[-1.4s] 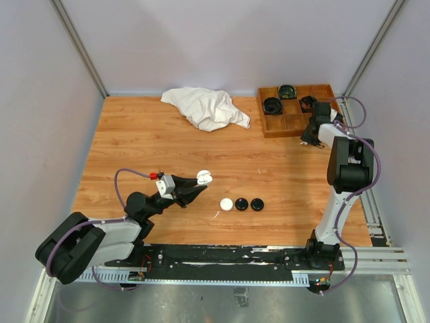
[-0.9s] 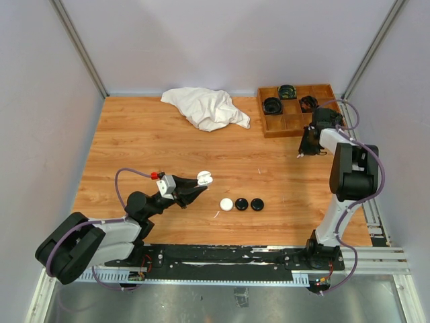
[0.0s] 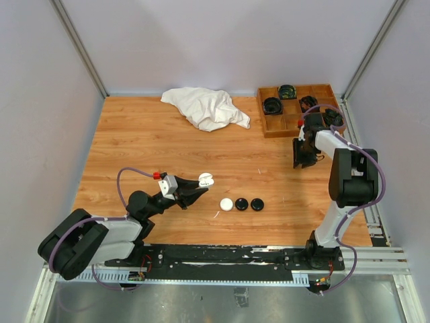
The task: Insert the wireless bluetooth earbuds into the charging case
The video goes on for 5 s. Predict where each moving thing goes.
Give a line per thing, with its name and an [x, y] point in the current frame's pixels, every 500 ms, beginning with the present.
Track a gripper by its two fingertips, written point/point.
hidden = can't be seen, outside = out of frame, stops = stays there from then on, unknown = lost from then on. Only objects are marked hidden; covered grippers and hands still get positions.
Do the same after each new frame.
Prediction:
white earbud: hidden [296, 162] [296, 163] [295, 166] [284, 158] [265, 157] hidden [214, 174] [209, 177] stops
robot's right gripper: [294, 167]/[302, 167] [294, 160]/[300, 160] [293, 162]/[298, 162] [294, 163]/[297, 163] [283, 156]/[287, 156] [264, 150]/[267, 149] [241, 159]/[244, 157] [217, 172]/[220, 169] [209, 177]/[212, 174] [206, 175]/[209, 172] [206, 179]/[211, 172]

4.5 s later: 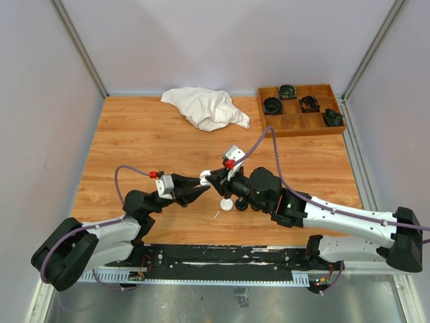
white charging case: [206, 178] [207, 177] [209, 178] [212, 179] [213, 181] [214, 181] [212, 195] [210, 202] stops
robot's left gripper: [208, 181]/[210, 186] [208, 180]/[210, 185] [208, 182]/[210, 187] [212, 183]/[214, 188] [213, 183]/[214, 189] [214, 181]/[216, 185] [210, 203]/[212, 203] [210, 210]/[212, 208] [211, 209]/[215, 206] [208, 208]/[218, 201] [185, 200]/[202, 192]
robot's right gripper: [206, 175]/[209, 172] [206, 179]/[212, 172] [211, 182]/[222, 163] [217, 192]/[220, 169] [215, 198]/[214, 176] [218, 189]/[222, 167] [237, 181]/[251, 163] [248, 181]/[264, 165] [252, 180]/[270, 164] [257, 179]/[276, 165] [272, 176]/[296, 164]

